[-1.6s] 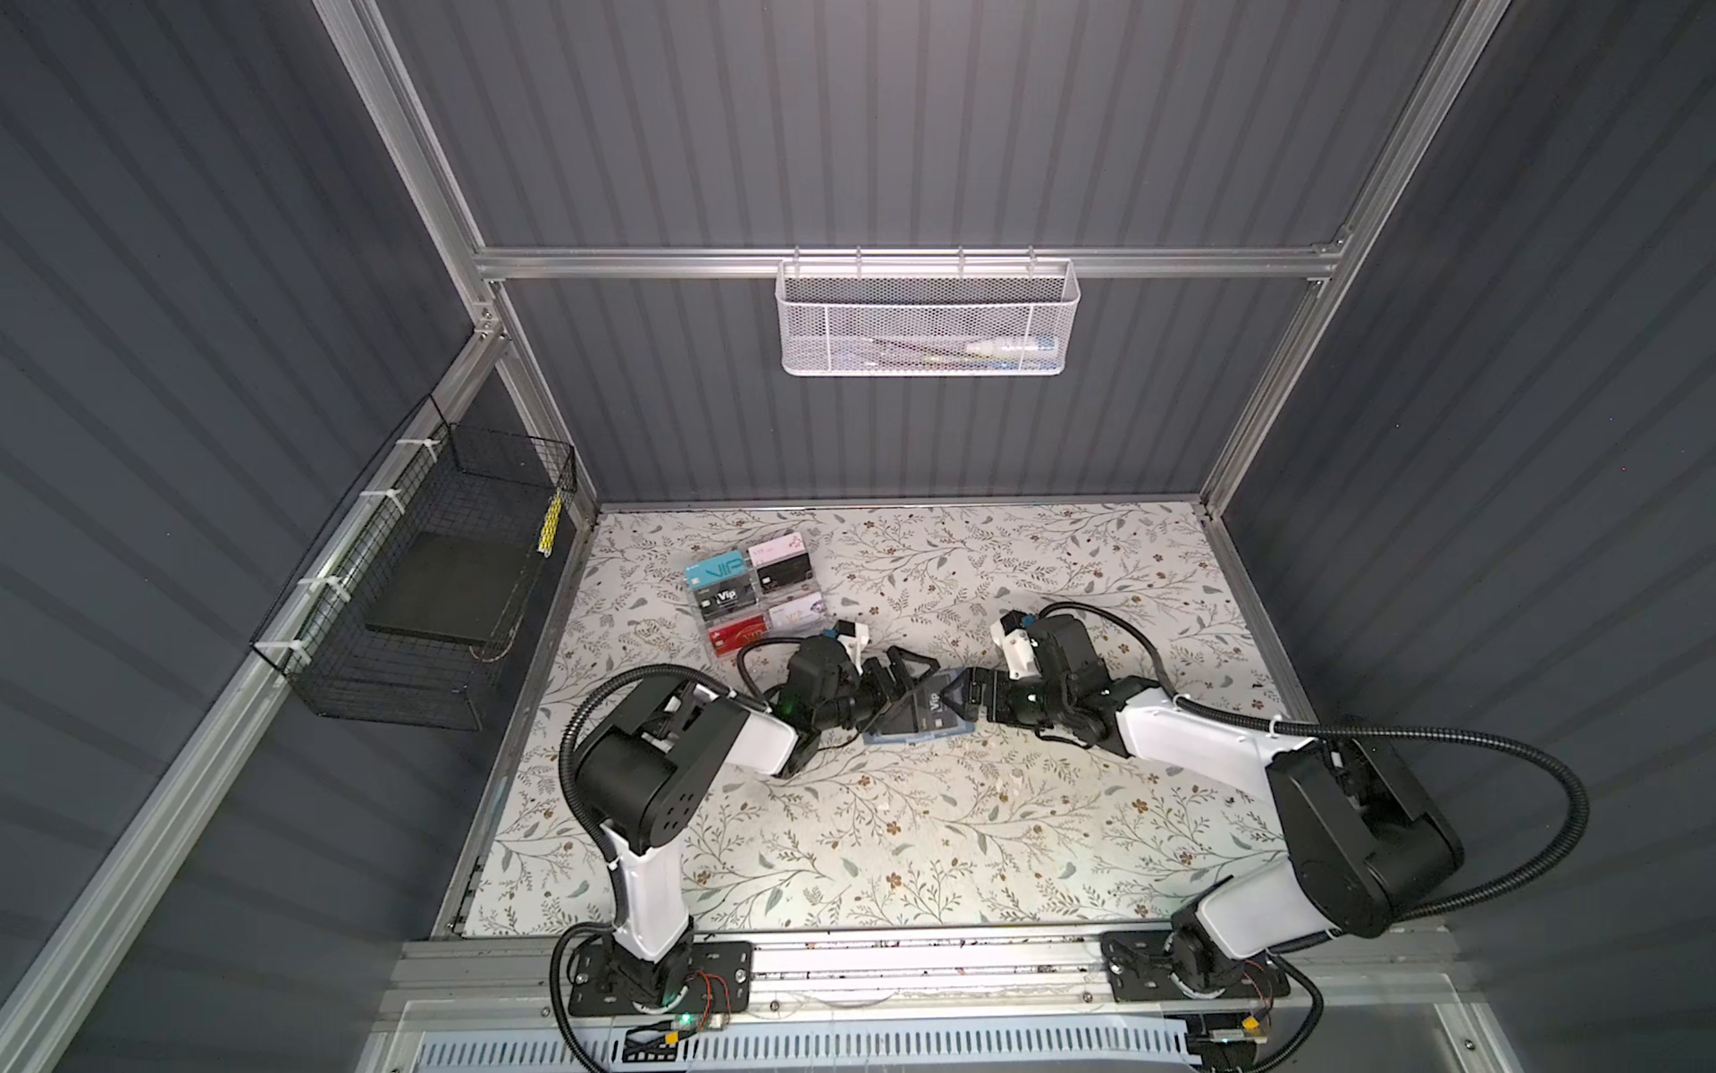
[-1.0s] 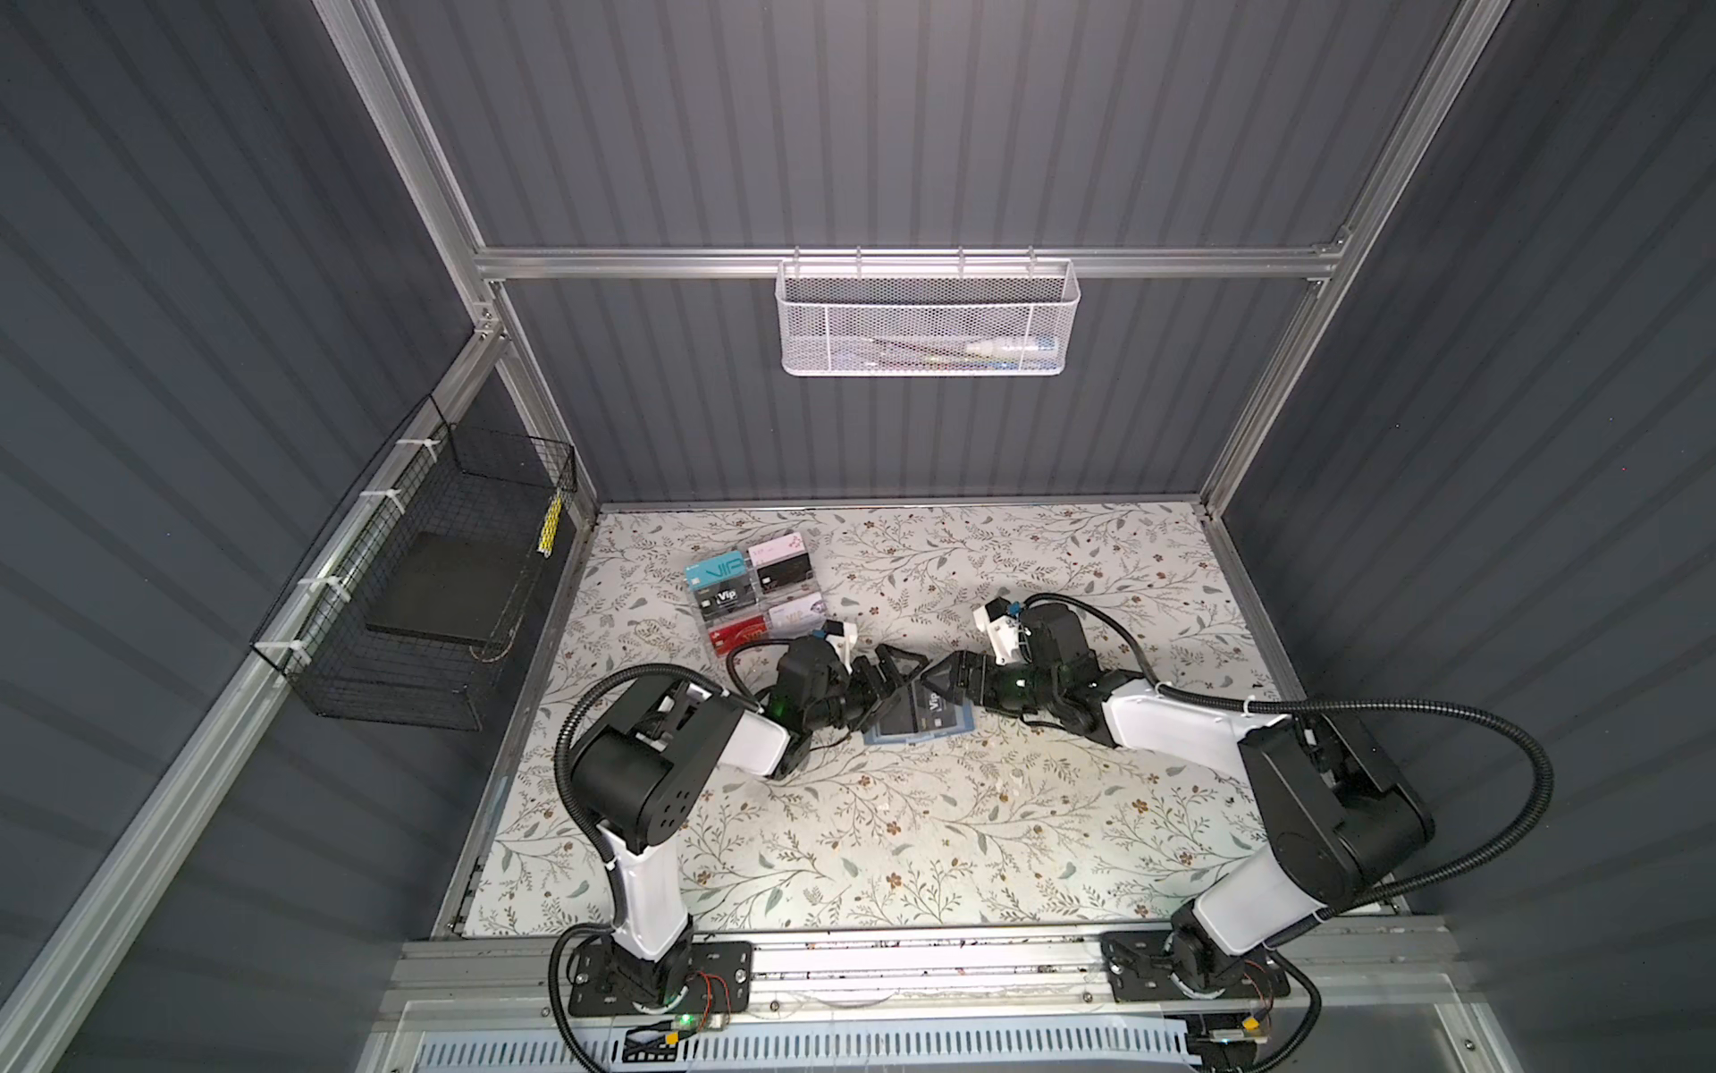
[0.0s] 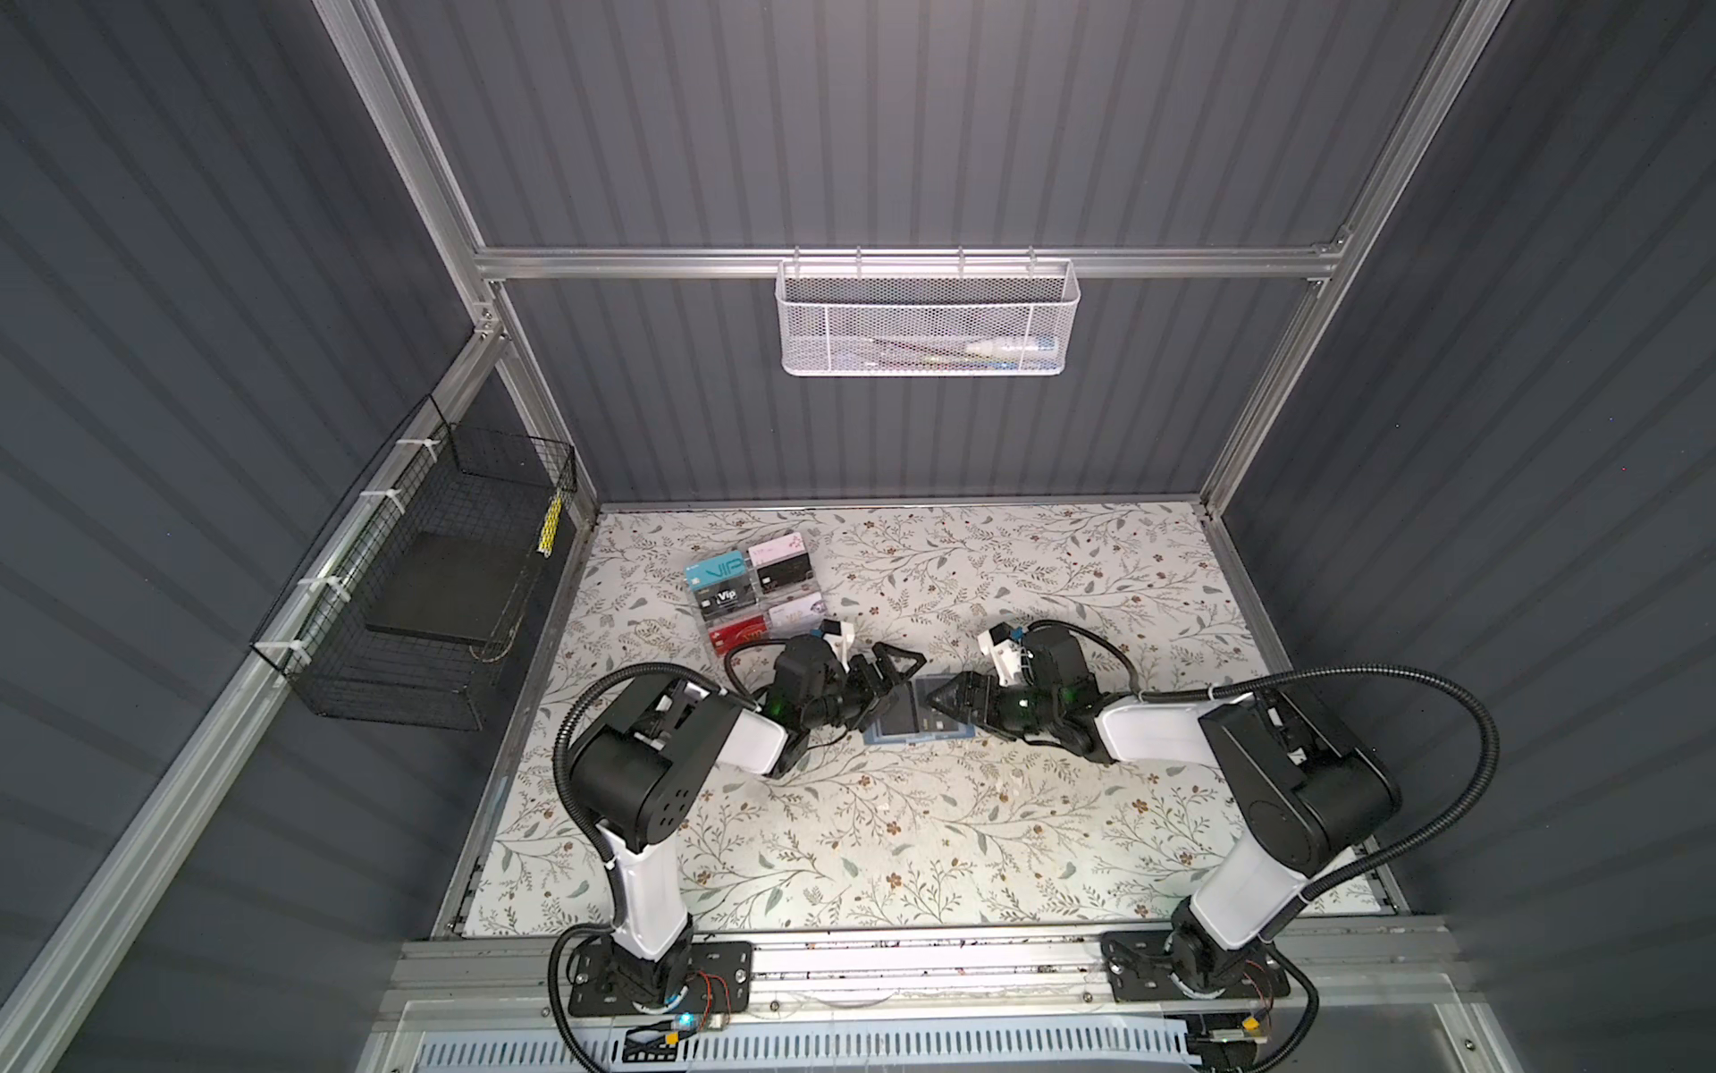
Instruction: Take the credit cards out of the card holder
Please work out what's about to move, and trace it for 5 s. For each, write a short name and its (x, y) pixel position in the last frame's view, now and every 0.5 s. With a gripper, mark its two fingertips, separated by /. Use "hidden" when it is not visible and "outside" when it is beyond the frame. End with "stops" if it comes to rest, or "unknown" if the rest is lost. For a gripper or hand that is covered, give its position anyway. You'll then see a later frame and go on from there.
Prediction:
black credit card: (938, 703) (938, 703) (938, 703) (938, 703) (938, 703) (938, 703) (934, 702) (928, 699) (905, 683) (872, 642) (836, 594)
robot's left gripper: (898, 693)/(924, 659) (905, 691)/(929, 656) (914, 691)/(938, 655) (919, 692)/(938, 664) (921, 694)/(929, 684) (924, 691)/(925, 690) (920, 695)/(921, 694) (912, 696)/(913, 695) (901, 677)/(903, 677) (874, 629)/(876, 629) (841, 576)/(843, 577)
robot's right gripper: (929, 700)/(962, 713) (931, 700)/(962, 713) (932, 700)/(961, 713) (932, 700)/(961, 713) (932, 700)/(960, 713) (932, 700)/(960, 713) (928, 698)/(958, 712) (926, 697)/(956, 711) (928, 698)/(959, 713) (933, 680)/(966, 693) (920, 653)/(966, 653)

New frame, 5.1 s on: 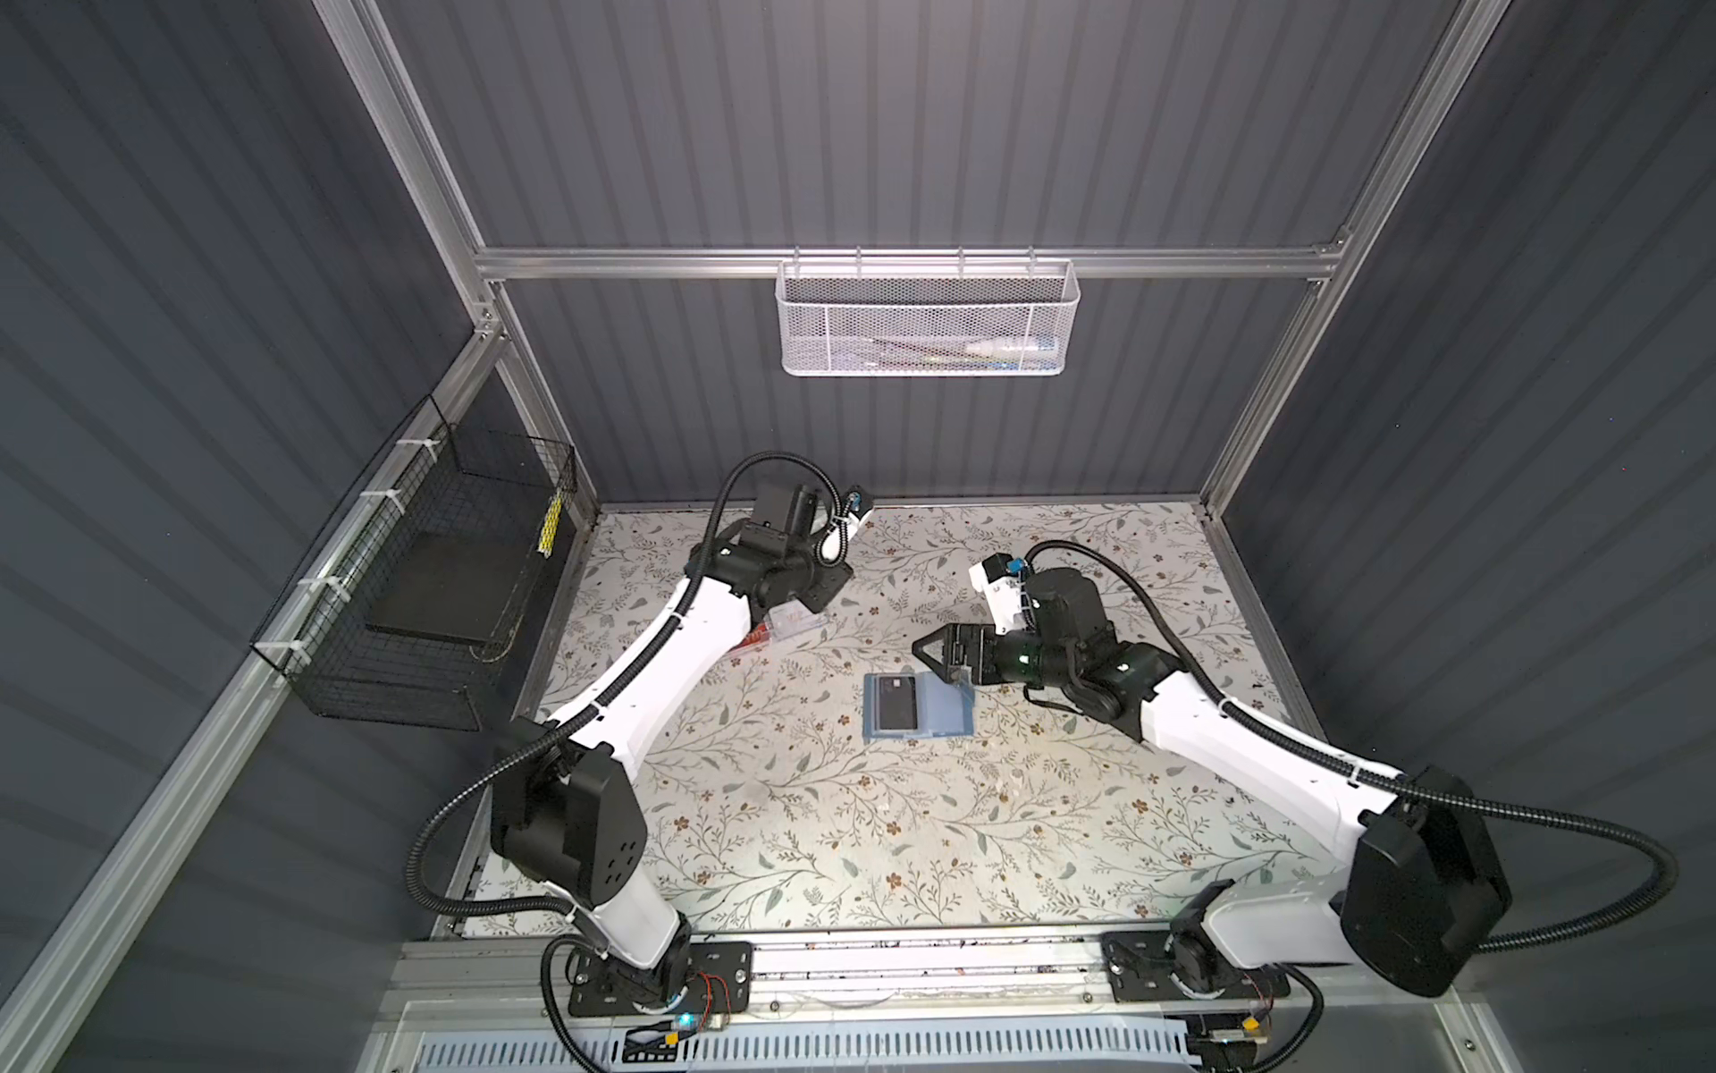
black credit card: (828, 585) (796, 575) (759, 576) (733, 583) stops
robot's left gripper: (827, 561)/(829, 562) (791, 560)/(792, 562) (756, 562)/(757, 564) (740, 568)/(741, 570) stops
robot's right gripper: (915, 647)/(963, 645) (880, 630)/(932, 622) (863, 647)/(915, 632) stops

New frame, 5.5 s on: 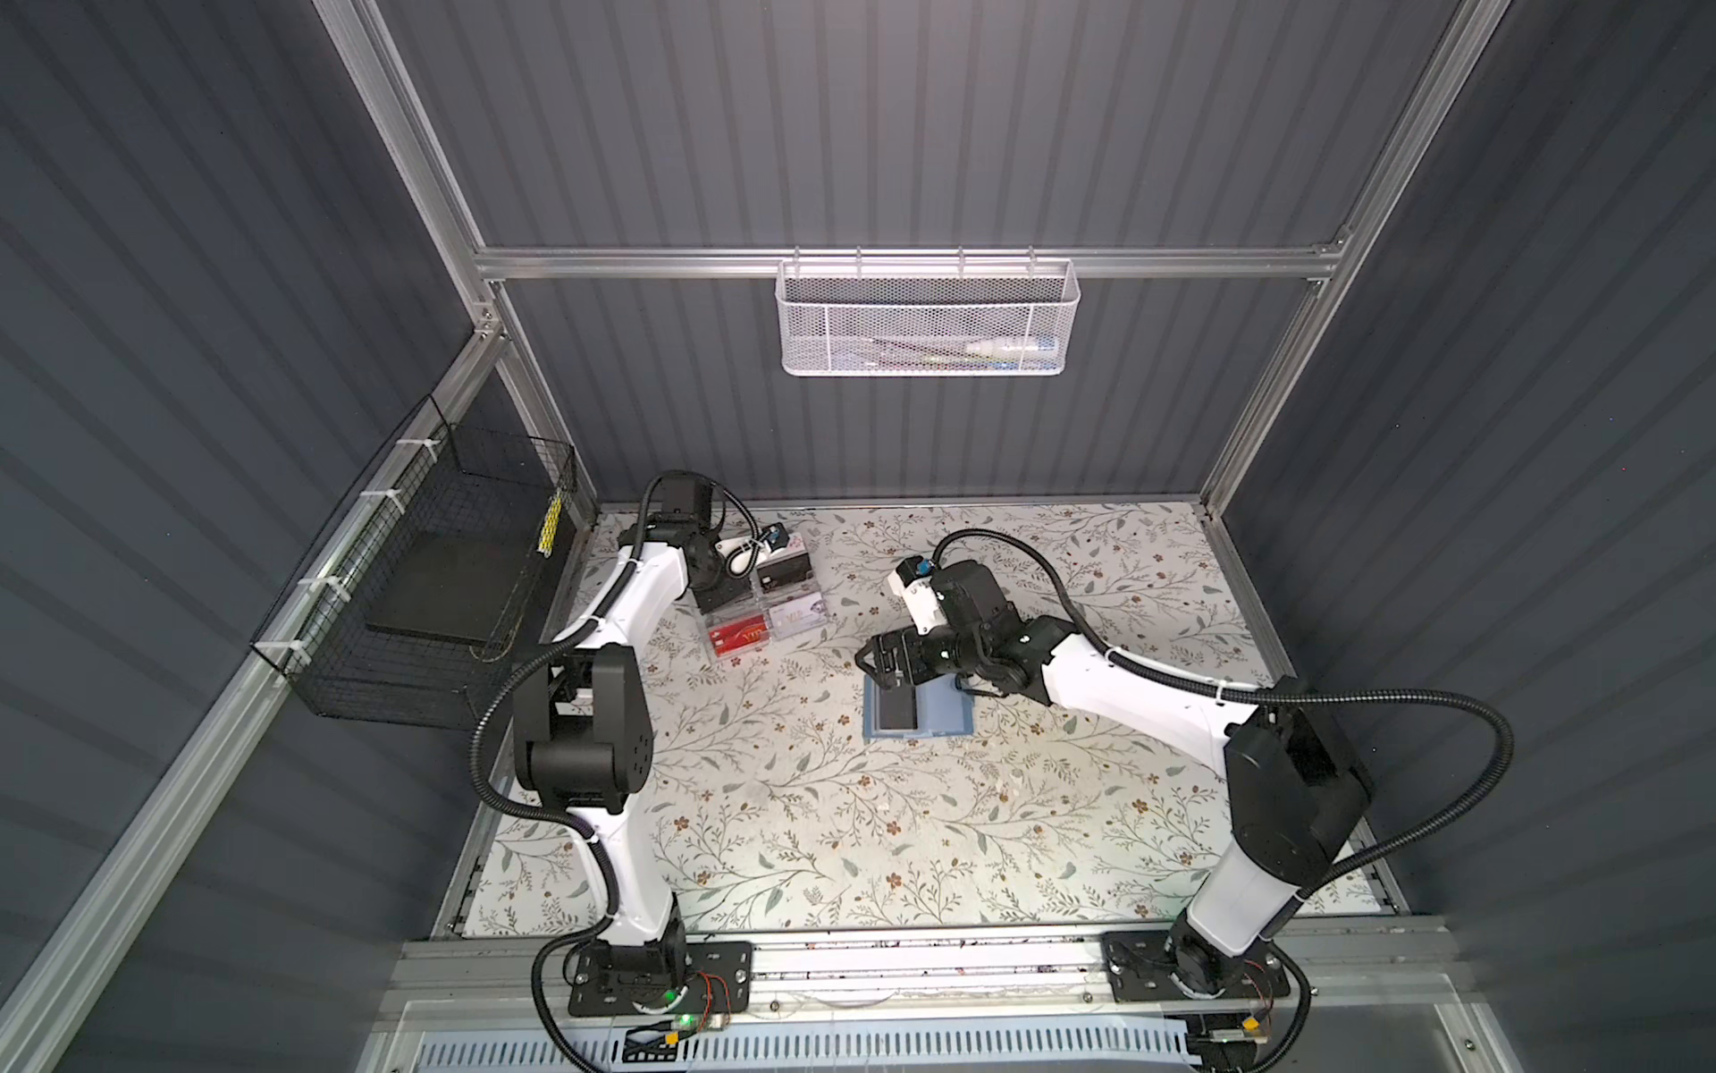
robot's left gripper: (731, 580)/(732, 581) (733, 587)/(734, 588) (733, 584)/(735, 588) (731, 578)/(735, 588) (732, 575)/(736, 585) (732, 579)/(738, 592) (733, 575)/(742, 597) (727, 562)/(747, 601) (728, 562)/(748, 603) (725, 569)/(743, 611) (722, 565)/(750, 621)

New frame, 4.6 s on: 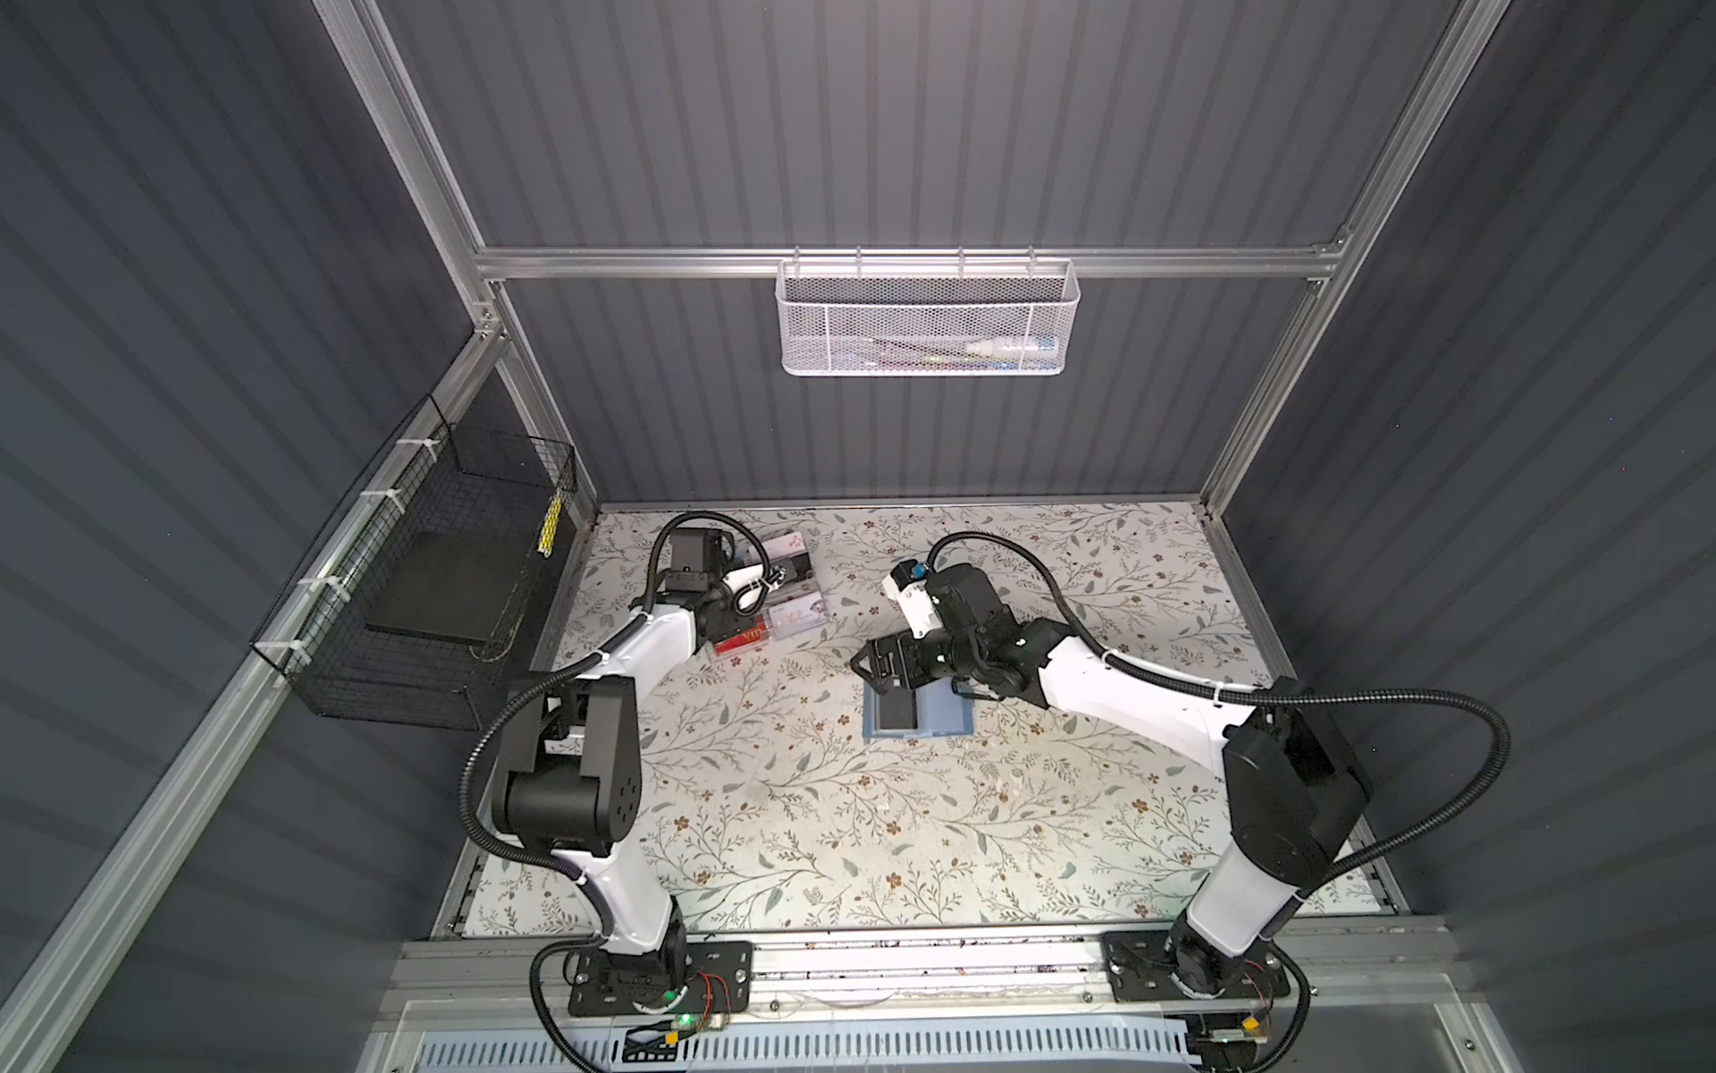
robot's left gripper: (724, 569)/(743, 612) (721, 561)/(751, 616) (693, 526)/(753, 560) (664, 586)/(731, 571) (666, 625)/(716, 590) (670, 625)/(708, 587) (688, 616)/(723, 584) (701, 614)/(735, 585) (743, 604)/(780, 582) (738, 597)/(779, 574) (680, 615)/(732, 587)
robot's right gripper: (852, 664)/(904, 645) (852, 664)/(904, 646) (862, 654)/(915, 636) (833, 596)/(884, 584) (803, 596)/(850, 585) (791, 587)/(837, 578) (788, 595)/(832, 589) (785, 590)/(827, 584) (808, 612)/(850, 609) (816, 589)/(858, 586) (800, 567)/(841, 562)

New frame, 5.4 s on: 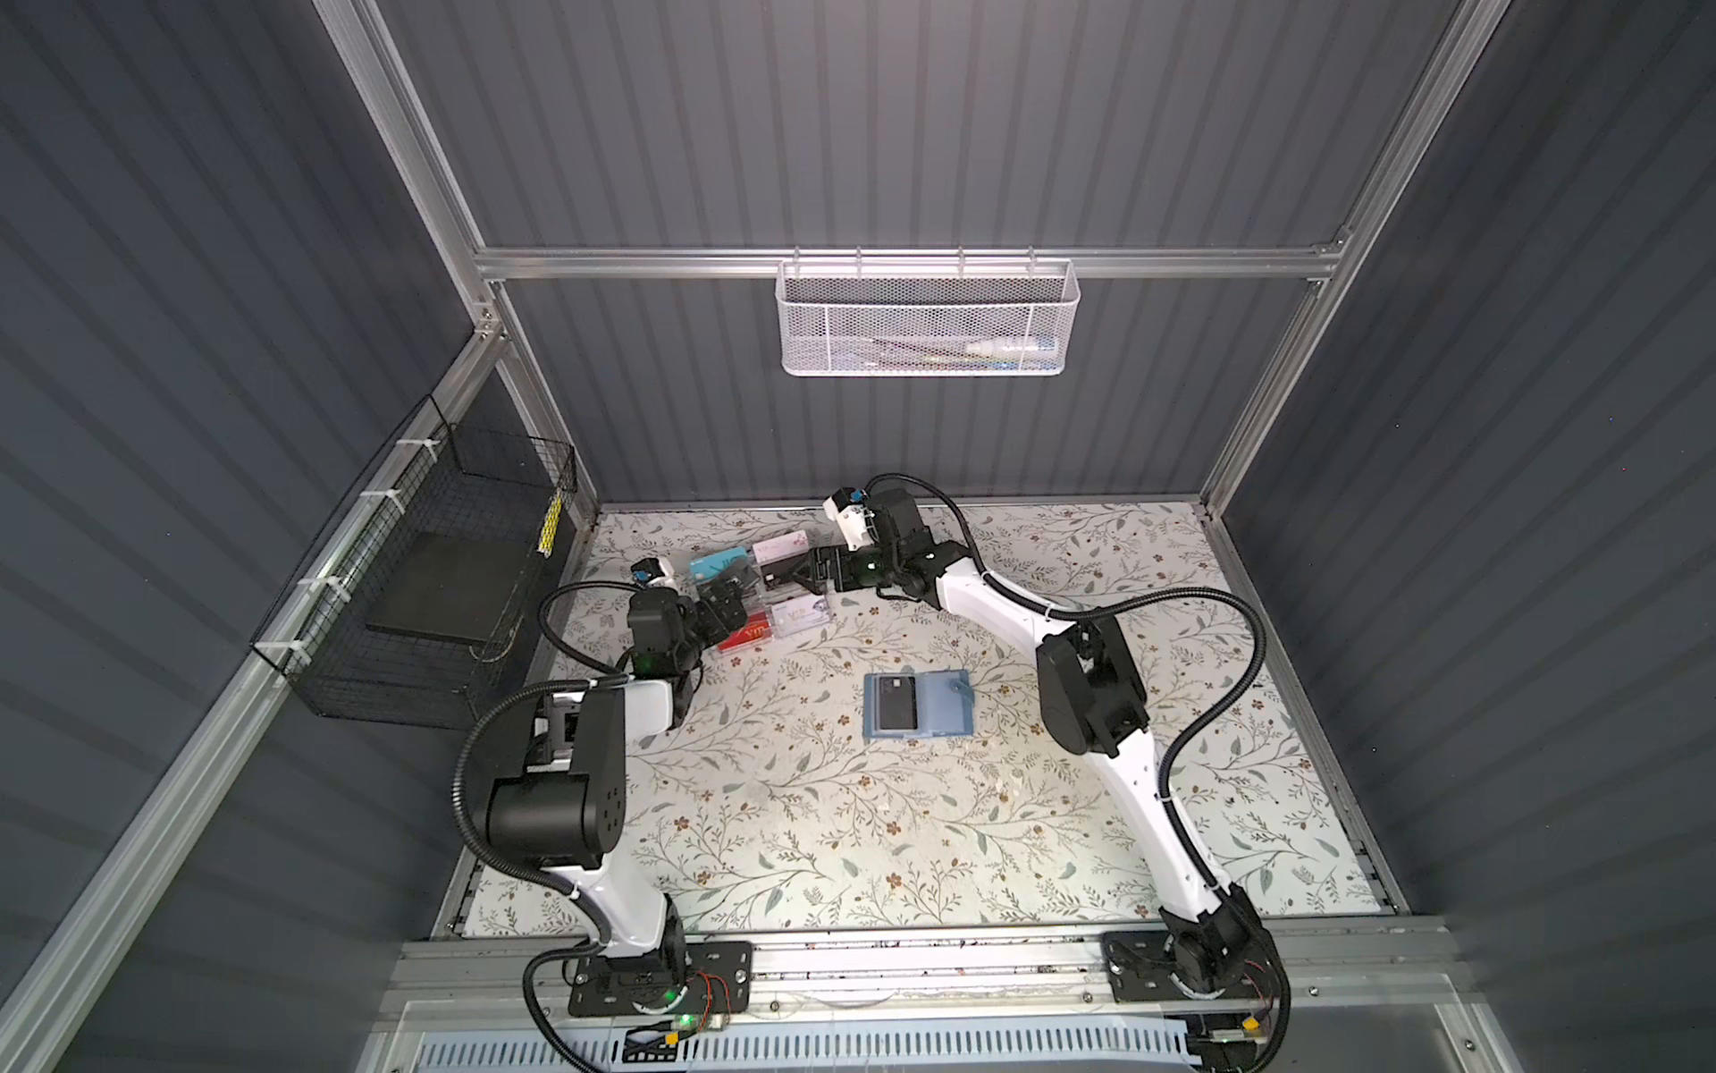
black credit card: (732, 593) (735, 590) (767, 577) (791, 585) (815, 593) stops
clear card organizer tray: (761, 590) (764, 590) (799, 577) (823, 587) (847, 598) stops
robot's left gripper: (686, 611)/(736, 586) (701, 604)/(748, 583) (738, 591)/(785, 574) (762, 591)/(809, 577) (785, 620)/(832, 607) (780, 606)/(830, 595) (745, 635)/(796, 617) (736, 657)/(783, 635) (734, 659)/(779, 636) (733, 662)/(779, 638) (746, 663)/(793, 643)
robot's right gripper: (788, 574)/(829, 567) (793, 575)/(833, 571) (815, 574)/(855, 572) (840, 594)/(881, 594) (861, 607)/(906, 608) (870, 587)/(920, 584) (815, 576)/(864, 571) (804, 581)/(853, 578) (798, 585)/(847, 582) (792, 592)/(841, 589) (817, 590)/(868, 585)

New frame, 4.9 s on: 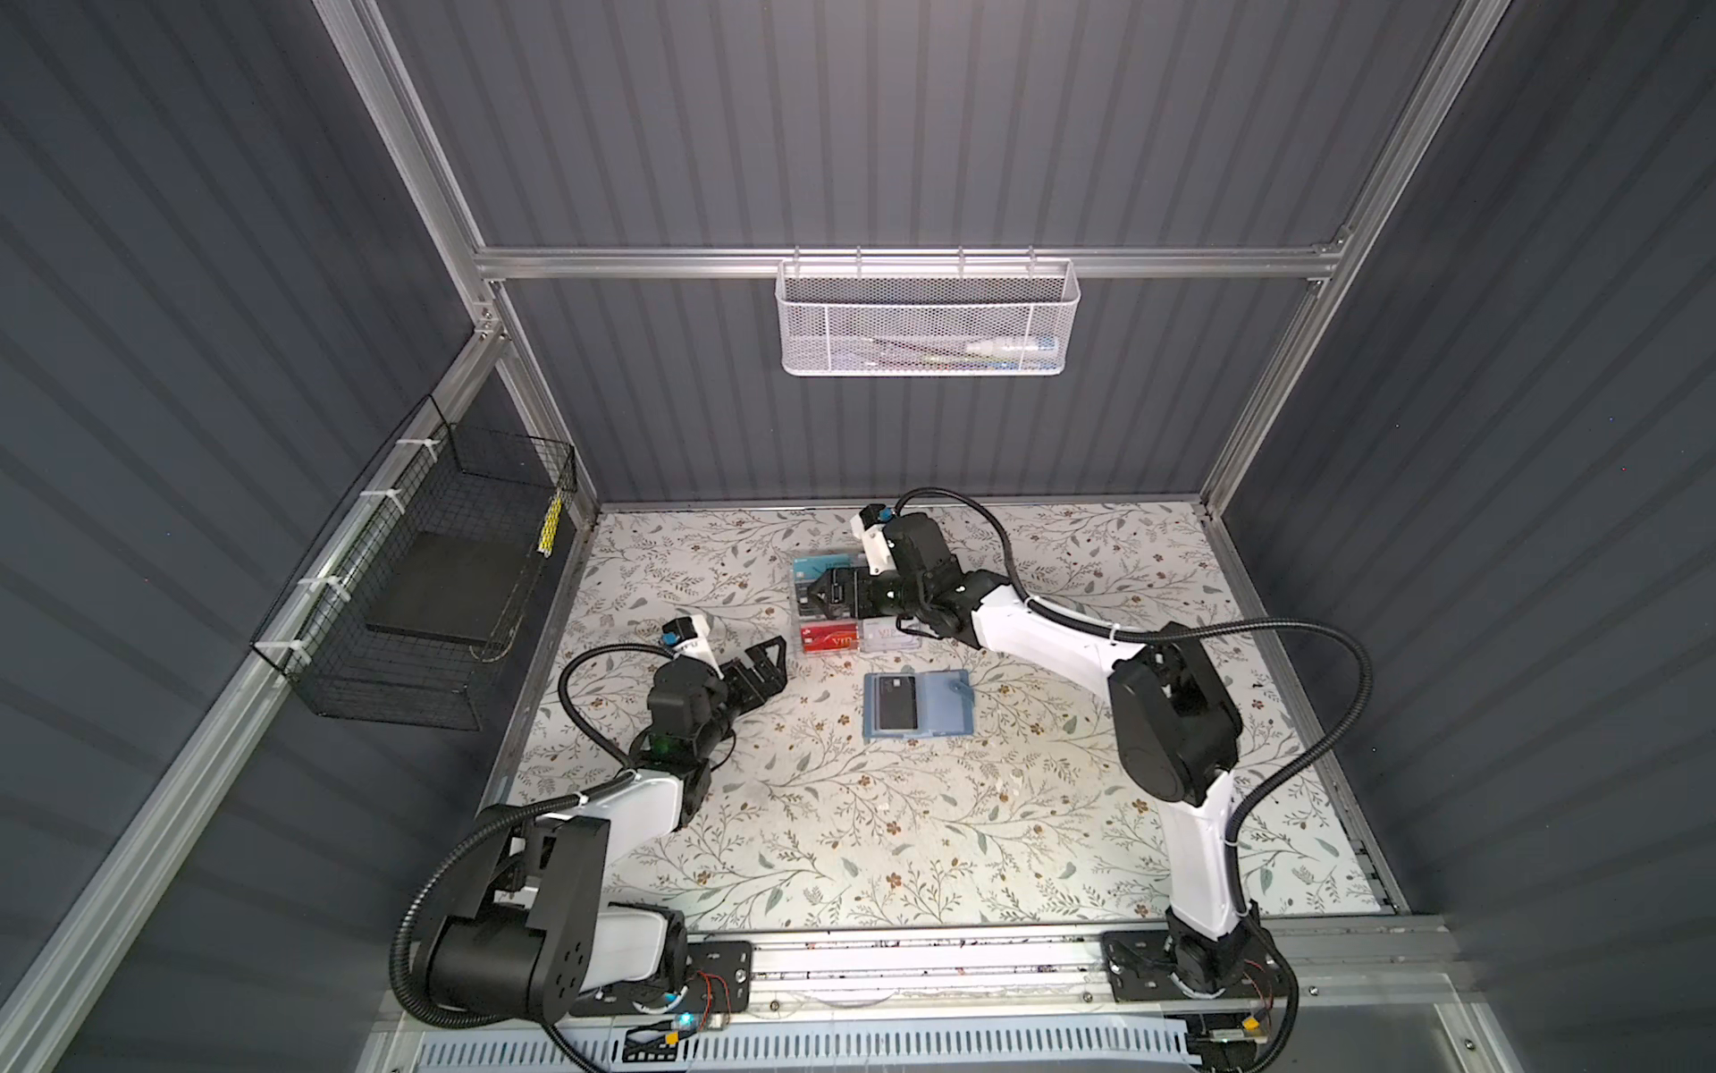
robot's left gripper: (737, 664)/(783, 641) (800, 667)/(858, 666) (832, 700)/(893, 711) (862, 722)/(912, 720) (862, 722)/(904, 712) (870, 718)/(910, 710) stops
robot's right gripper: (808, 591)/(858, 587) (883, 629)/(939, 623) (927, 691)/(979, 691) (895, 685)/(940, 693) (889, 667)/(927, 680) (887, 674)/(920, 687) (890, 679)/(922, 692) (896, 684)/(924, 697) stops

